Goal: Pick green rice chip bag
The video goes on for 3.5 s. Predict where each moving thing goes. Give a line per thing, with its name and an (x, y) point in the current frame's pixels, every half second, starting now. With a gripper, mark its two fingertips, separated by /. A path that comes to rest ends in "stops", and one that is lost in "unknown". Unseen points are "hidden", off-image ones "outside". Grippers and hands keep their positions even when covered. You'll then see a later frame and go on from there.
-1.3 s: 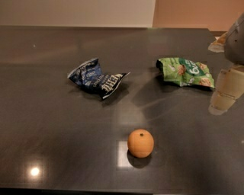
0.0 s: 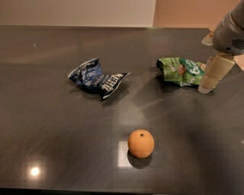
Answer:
green rice chip bag: (185, 73) (185, 73) (185, 73) (185, 73) (185, 73) (184, 70) (182, 65) (181, 58)
robot gripper: (203, 91)/(204, 42) (195, 84)/(197, 44) (189, 81)/(193, 47) (185, 81)/(189, 54) (183, 79)/(186, 59) (181, 75)/(184, 61) (180, 68)/(182, 56) (181, 61)/(181, 49)

